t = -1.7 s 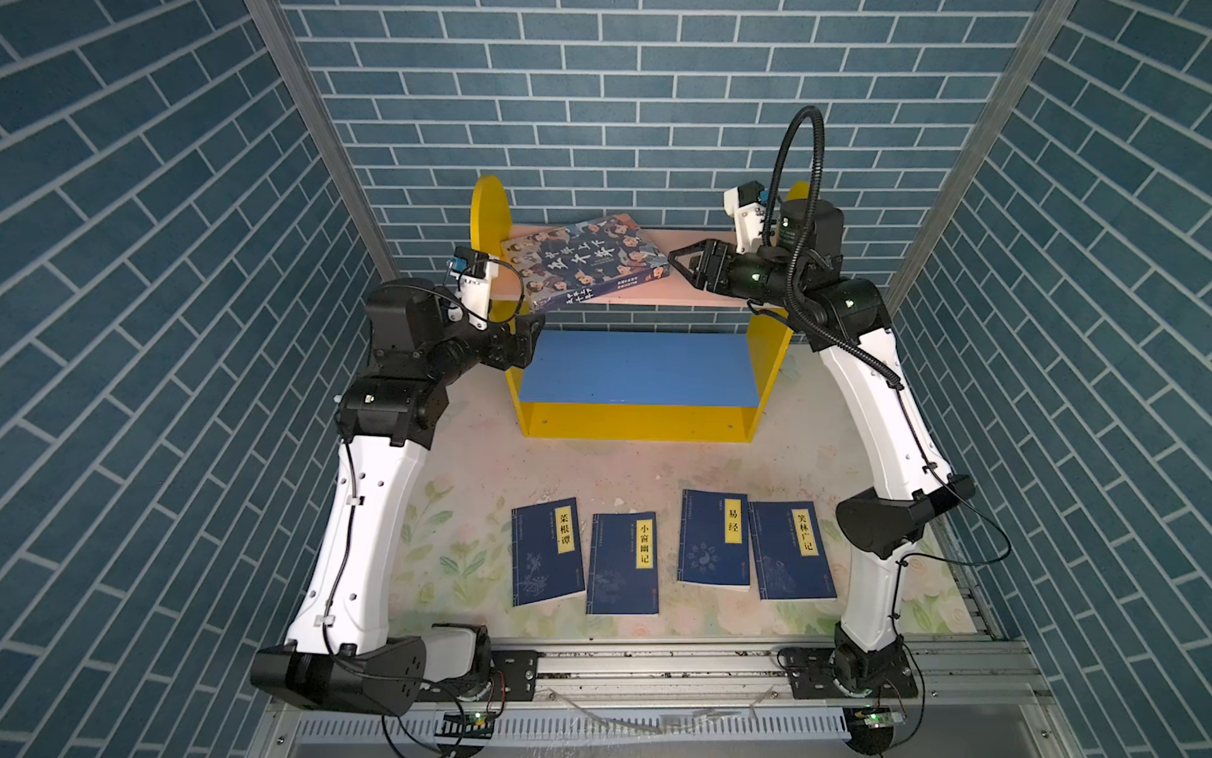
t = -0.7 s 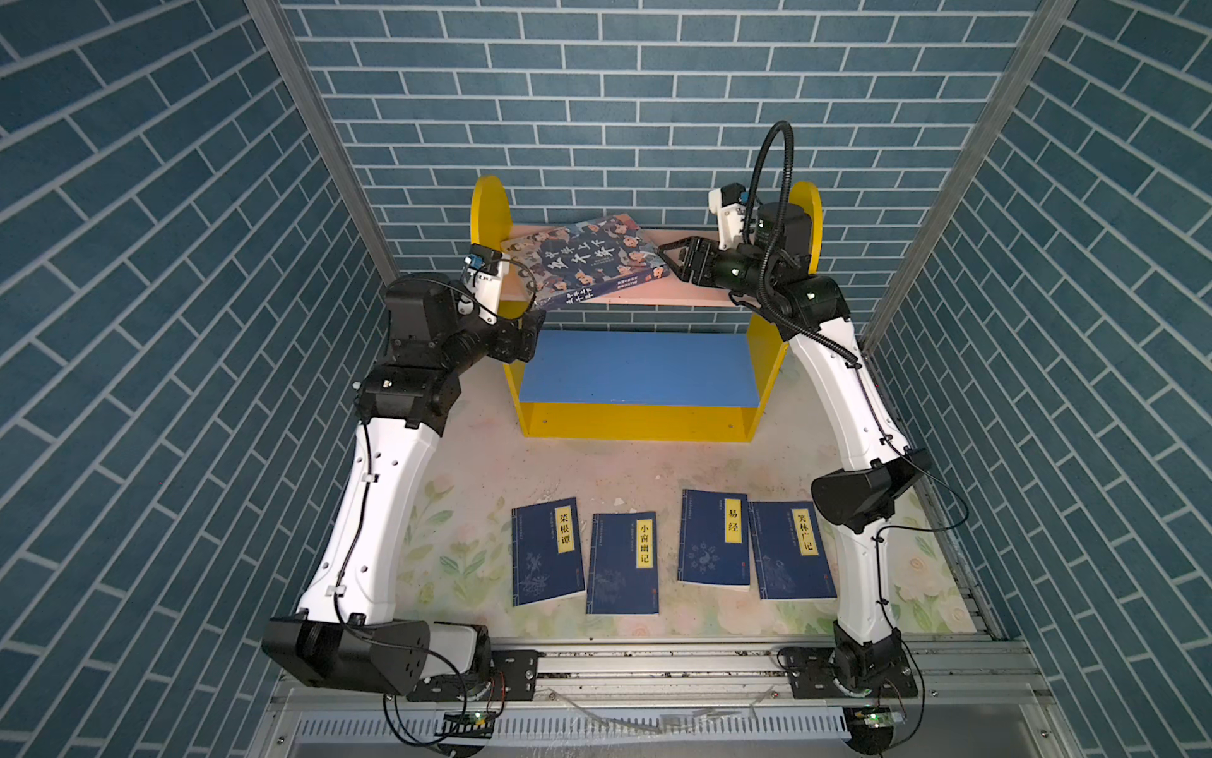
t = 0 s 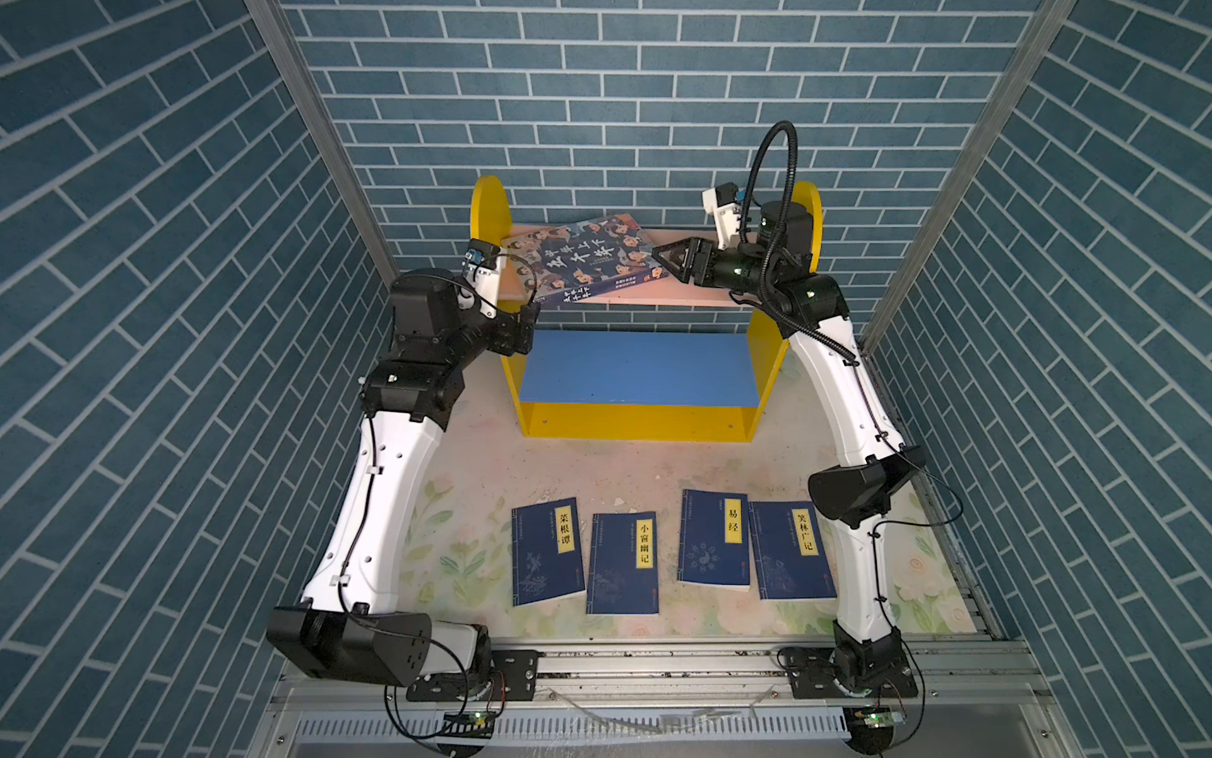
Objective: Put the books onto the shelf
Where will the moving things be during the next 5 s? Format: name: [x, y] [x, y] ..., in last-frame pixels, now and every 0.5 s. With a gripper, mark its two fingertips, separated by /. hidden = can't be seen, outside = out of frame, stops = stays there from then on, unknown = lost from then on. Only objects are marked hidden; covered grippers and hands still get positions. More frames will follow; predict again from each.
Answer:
robot's left gripper: [486, 291]/[537, 306] [474, 287]/[527, 301] [457, 283]/[512, 294] [444, 281]/[502, 291] [417, 266]/[482, 276] [412, 257]/[480, 265] [454, 317]/[510, 316] [513, 428]/[550, 413] [545, 470]/[575, 450] [585, 504]/[616, 498] [581, 515]/[614, 515]
robot's right gripper: [651, 254]/[667, 257] [649, 260]/[664, 262] [638, 270]/[652, 271] [622, 288]/[637, 289] [624, 290]/[642, 291] [628, 284]/[647, 286] [644, 274]/[663, 275] [658, 421]/[678, 411] [681, 513]/[701, 511] [663, 540]/[684, 542] [658, 542]/[681, 545]

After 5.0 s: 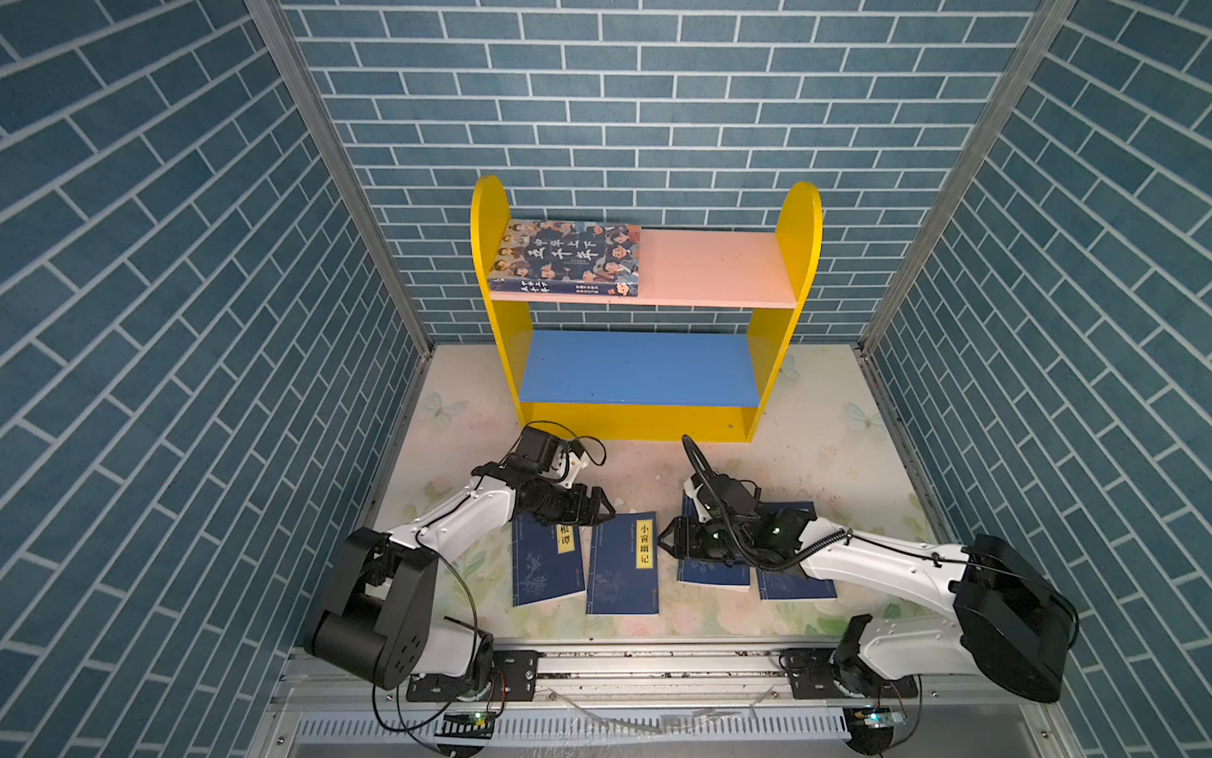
blue book with yellow label: [623, 563] [623, 563] [623, 563] [624, 559] [630, 546] [638, 546] [636, 545] [634, 540] [637, 527] [631, 527] [625, 500]
robot's left gripper: [581, 515]/[614, 515] [579, 522]/[612, 523] [582, 526]/[616, 528] [592, 529]/[625, 534] [599, 531]/[631, 533] [607, 538]/[635, 539] [606, 540]/[634, 540] [594, 529]/[624, 530] [592, 523]/[621, 522] [618, 518]/[628, 514] [617, 508]/[619, 507]
robot's right gripper: [658, 542]/[681, 545] [651, 550]/[674, 553] [645, 552]/[662, 554] [653, 549]/[654, 549] [657, 530]/[665, 532] [651, 539]/[669, 543] [659, 542]/[663, 543] [656, 536]/[659, 537] [662, 522]/[664, 522] [656, 521]/[657, 522] [656, 504]/[666, 511]

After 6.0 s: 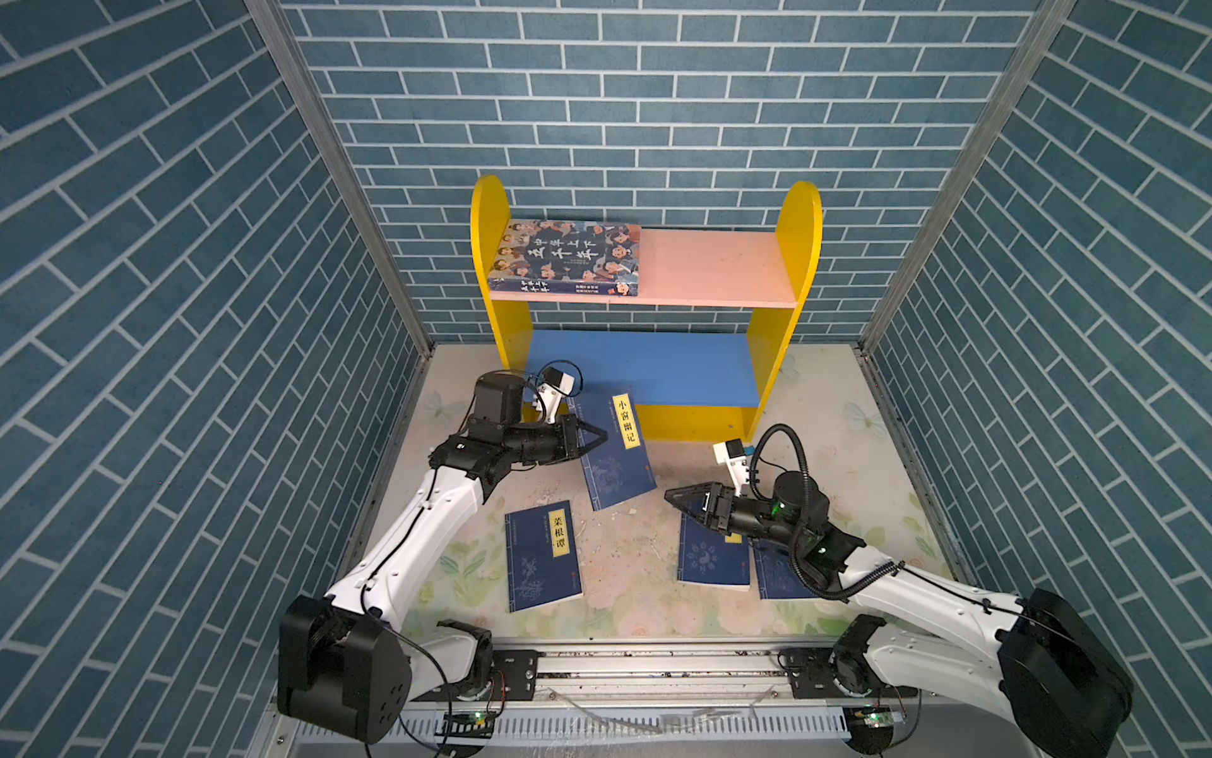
blue book with yellow label: [614, 447] [613, 438] [612, 428] [613, 421] [617, 423] [614, 438] [609, 435] [604, 423] [598, 404] [594, 405] [589, 393]
robot's left gripper: [603, 436]/[606, 436] [597, 413]/[599, 412] [599, 407]/[601, 405] [596, 412]/[597, 410] [560, 423]/[571, 409] [567, 437]/[577, 428] [572, 434]/[574, 433] [569, 421]/[571, 419] [565, 409]/[566, 407] [560, 413]/[563, 409] [510, 430]/[525, 411]
robot's right gripper: [667, 495]/[674, 502] [634, 477]/[637, 484] [622, 453]/[621, 460] [619, 451]/[619, 452] [631, 453]/[631, 453] [633, 465]/[633, 466] [636, 463]/[635, 464] [636, 446]/[635, 451] [630, 441]/[629, 445] [625, 437]/[625, 438] [621, 419]/[621, 420]

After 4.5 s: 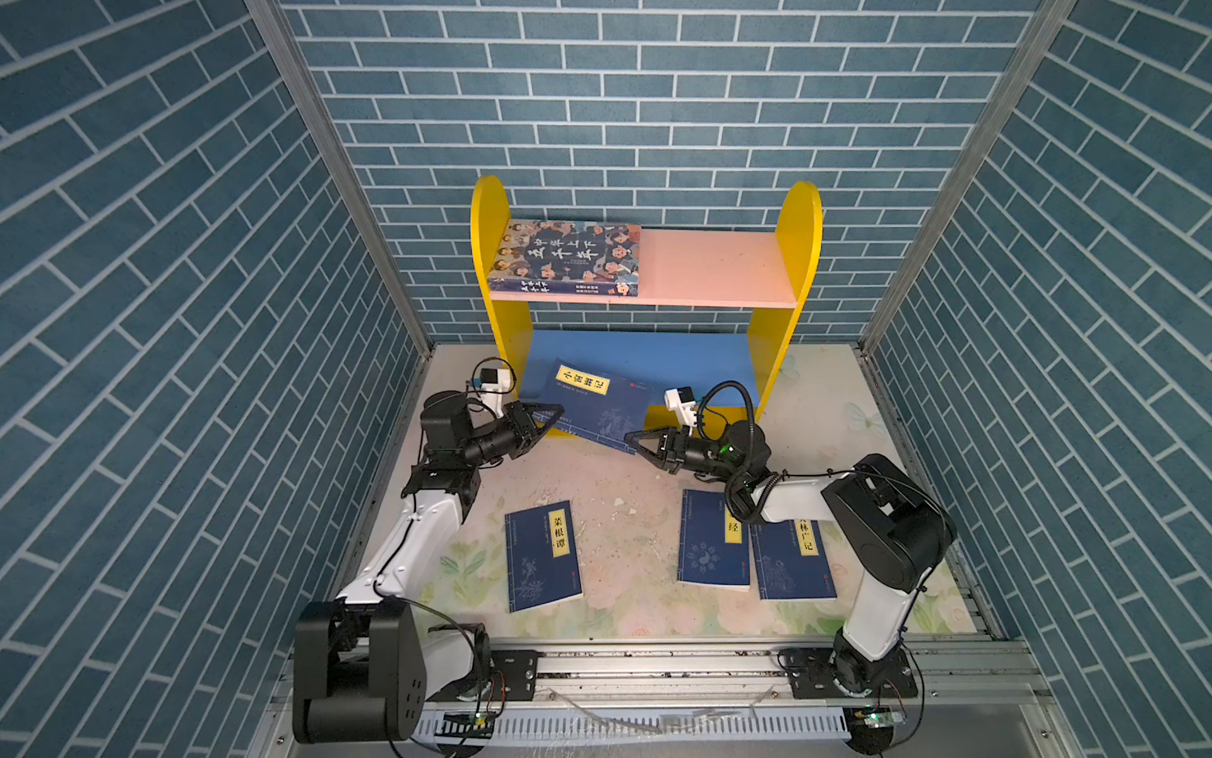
blue book with yellow label: [595, 406] [589, 394] [585, 384] [575, 376] [571, 372] stops
robot's left gripper: [561, 412]/[563, 409] [513, 430]/[527, 412] stops
robot's right gripper: [625, 438]/[625, 439] [621, 420]/[621, 421] [614, 410]/[615, 411] [603, 399]/[604, 400] [599, 389]/[600, 391] [597, 390]/[598, 391] [595, 387]/[602, 395] [599, 383]/[608, 390] stops

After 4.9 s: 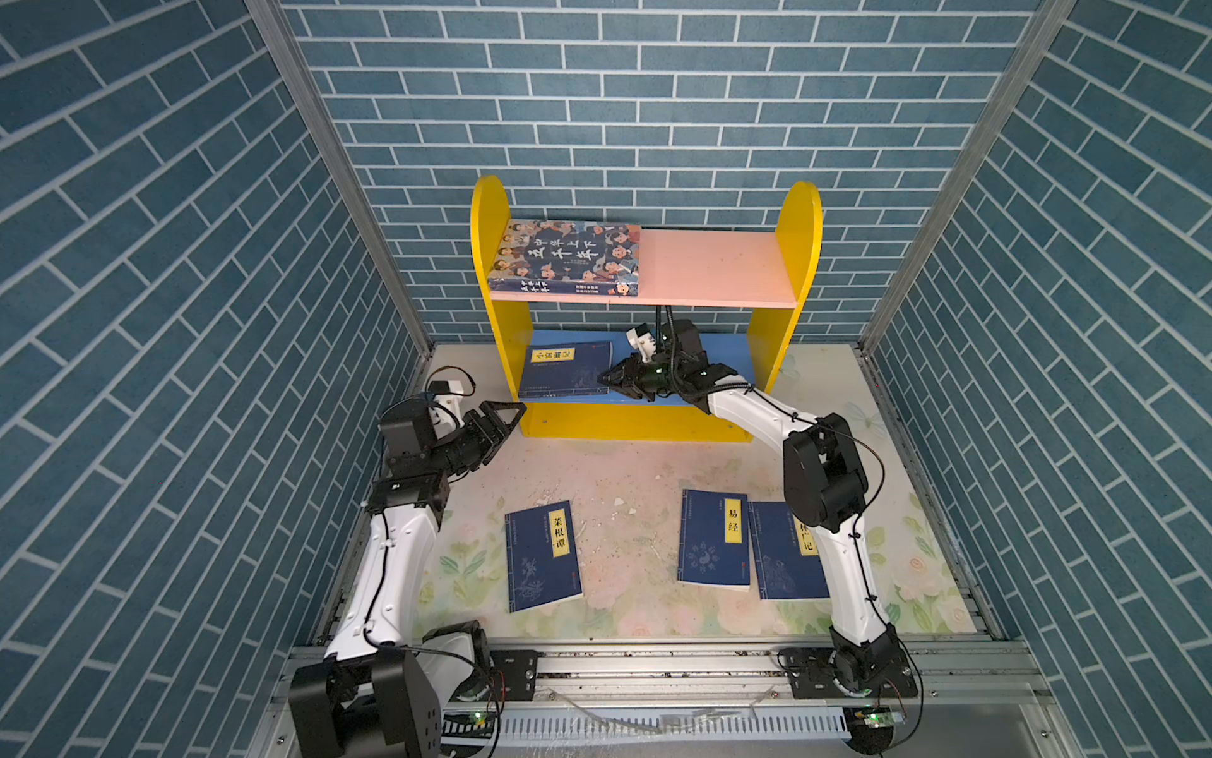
blue book with yellow label: [543, 555] [543, 555] [543, 555] [543, 555] [543, 555] [543, 555] [559, 558] [568, 556] [573, 552] stops
robot's left gripper: [510, 426]/[524, 406] [510, 425]/[524, 406] [507, 429]/[522, 410] [494, 475]/[517, 453] [494, 518]/[518, 494] [498, 541]/[524, 520] [537, 527]/[562, 511] [543, 529]/[570, 513] stops
robot's right gripper: [597, 379]/[601, 383] [592, 372]/[607, 384] [604, 374]/[623, 385] [625, 409]/[645, 419] [619, 458]/[641, 462] [605, 523]/[628, 524] [592, 537]/[615, 540] [593, 543]/[610, 547] [603, 514]/[610, 517] [617, 513]/[634, 519] [607, 543]/[627, 548]

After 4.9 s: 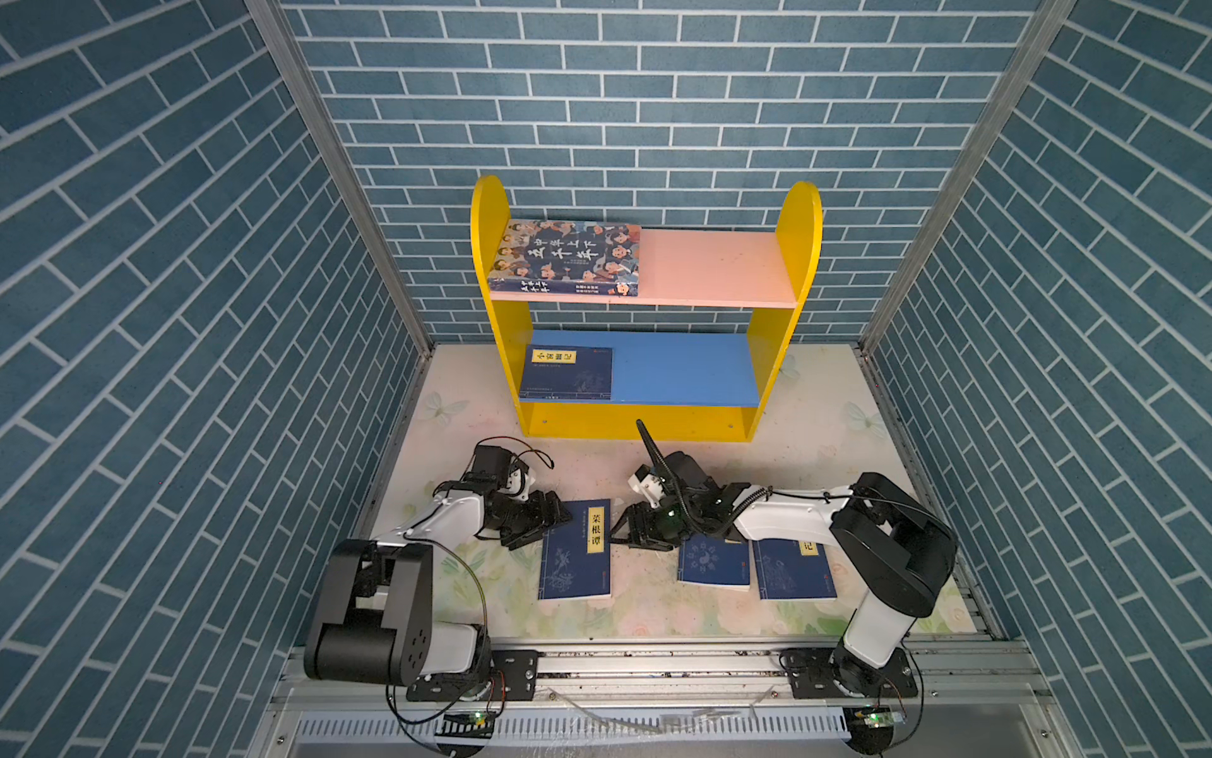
blue book with yellow label: [576, 550] [585, 549] [586, 547] [596, 533] [608, 515] [610, 525] [608, 517] [601, 466] [606, 442] [604, 428] [604, 428]
robot's left gripper: [544, 535]/[572, 520] [556, 535]/[583, 520] [556, 534]/[584, 519] [544, 506]/[573, 493] [554, 506]/[576, 490] [580, 499]/[589, 487] [586, 483]/[587, 481] [580, 434]/[582, 433] [577, 413]/[578, 410] stops
robot's right gripper: [609, 538]/[628, 543] [600, 544]/[618, 550] [607, 544]/[612, 547] [616, 532]/[619, 533] [630, 509]/[632, 510] [632, 516]/[633, 516] [630, 505]/[637, 509] [660, 486]/[669, 489] [637, 492]/[643, 498] [618, 468]/[619, 474] [614, 462]/[614, 463]

